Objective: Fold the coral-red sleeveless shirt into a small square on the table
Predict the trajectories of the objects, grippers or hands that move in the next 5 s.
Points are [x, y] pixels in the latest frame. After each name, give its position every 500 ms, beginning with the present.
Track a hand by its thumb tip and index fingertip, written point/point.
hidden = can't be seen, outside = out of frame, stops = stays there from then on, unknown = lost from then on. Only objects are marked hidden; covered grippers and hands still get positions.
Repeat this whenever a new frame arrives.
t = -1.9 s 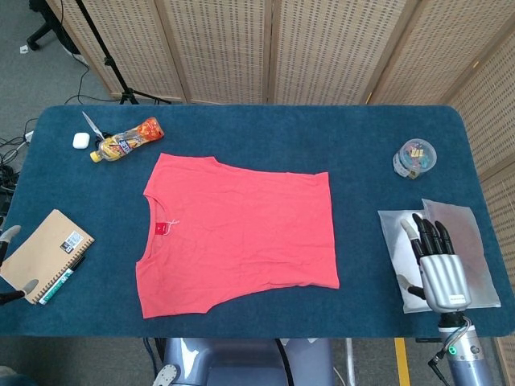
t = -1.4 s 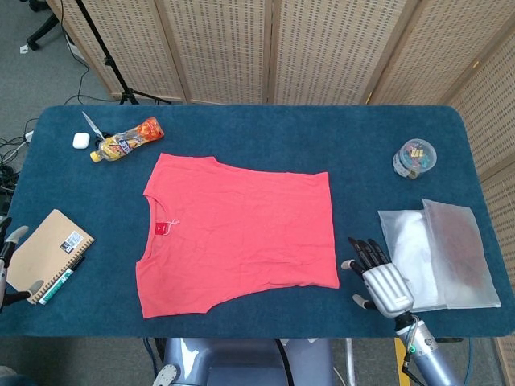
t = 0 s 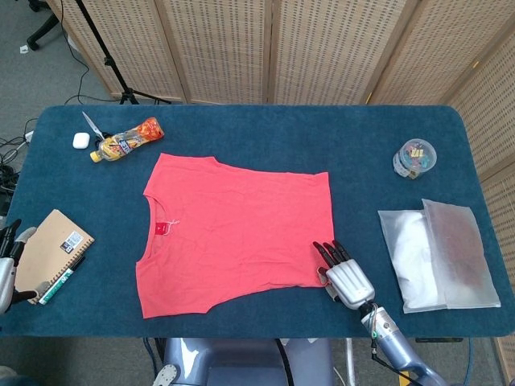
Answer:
coral-red sleeveless shirt: [232, 232] [232, 232] [232, 232] [232, 232] [232, 232] [232, 232] [232, 232] [232, 232] [230, 234] [228, 243] [226, 259]
left robot hand: [48, 283]/[35, 229] [77, 293]/[77, 242] [121, 312]/[138, 276] [140, 312]/[157, 280] [149, 307]/[163, 284] [153, 304]/[161, 291] [154, 302]/[158, 295] [152, 301]/[155, 297] [148, 304]/[151, 301] [145, 314]/[148, 311] [140, 329]/[143, 325]
right robot hand: [327, 287]/[323, 281] [325, 285]/[322, 281] [324, 285]/[321, 281] [325, 285]/[321, 280] [325, 284]/[322, 279] [325, 283]/[322, 278] [325, 282]/[322, 277] [324, 281]/[321, 277] [321, 286]/[318, 282] [318, 302]/[314, 298] [317, 321]/[312, 318]

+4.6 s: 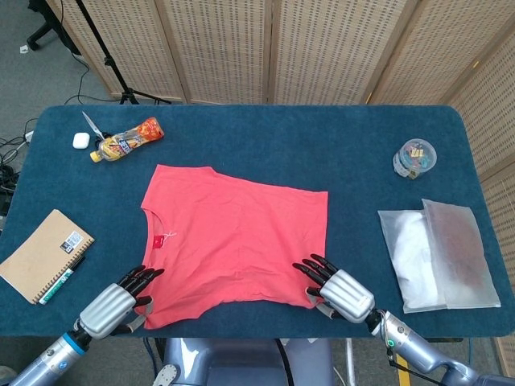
coral-red sleeveless shirt: [228, 245] [226, 262] [227, 252] [228, 240] [229, 230] [230, 224] stops
left robot hand: [145, 317]/[148, 314] [138, 332]/[142, 328] [144, 294]/[147, 289] [151, 255]/[153, 250] [160, 223]/[162, 218] [167, 208]/[169, 203] [169, 201]/[171, 196] [165, 192]/[166, 187] [163, 186]/[164, 172] [165, 182]/[166, 152] [178, 199]/[185, 170]
right robot hand: [317, 306]/[313, 302] [317, 325]/[312, 322] [320, 289]/[315, 284] [322, 253]/[318, 249] [326, 225]/[323, 220] [332, 217]/[328, 197] [343, 229]/[337, 177] [365, 240]/[361, 187] [369, 246]/[366, 192] stops

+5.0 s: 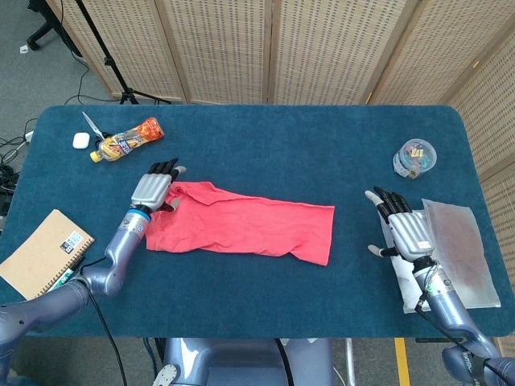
left robot hand: [178, 199]/[185, 170] [193, 200]/[201, 169] [188, 183]/[193, 152] [178, 174]/[180, 142] [172, 187]/[179, 153] [138, 211]/[150, 187] [134, 216]/[146, 198] [140, 220]/[150, 201] [143, 219]/[154, 203] [145, 218]/[151, 209] [143, 215]/[149, 208]

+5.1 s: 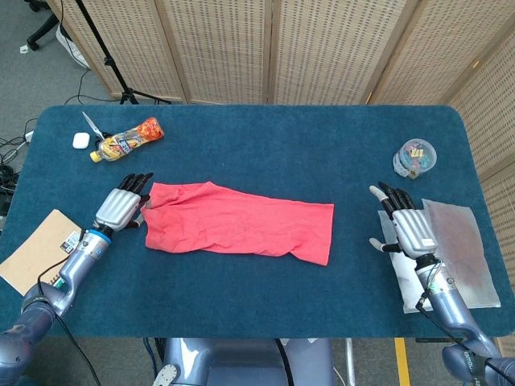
coral-red sleeveless shirt: [232, 222] [188, 219] [140, 217] [122, 214] [119, 208] [137, 205] [157, 211] [166, 216] stops
left robot hand: [142, 215]/[148, 207] [89, 203]/[94, 195] [36, 198]/[41, 190] [13, 192]/[16, 183] [15, 175]/[20, 165] [76, 168]/[82, 156] [144, 186]/[151, 177] [190, 214]/[197, 204] [197, 221]/[206, 188] [176, 218]/[184, 184] [167, 217]/[173, 196]

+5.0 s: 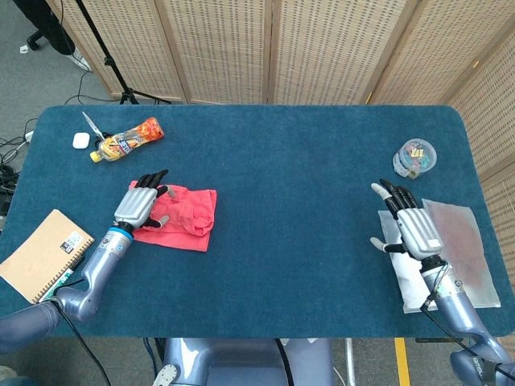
left robot hand: [167, 217]/[173, 196] [173, 214]/[177, 204] [172, 216]/[177, 209] [173, 247]/[178, 242] [160, 255]/[163, 242] [161, 253]/[168, 216] [152, 239]/[156, 191] [141, 229]/[141, 183] [136, 233]/[136, 190] [127, 228]/[125, 183] [111, 218]/[103, 170]

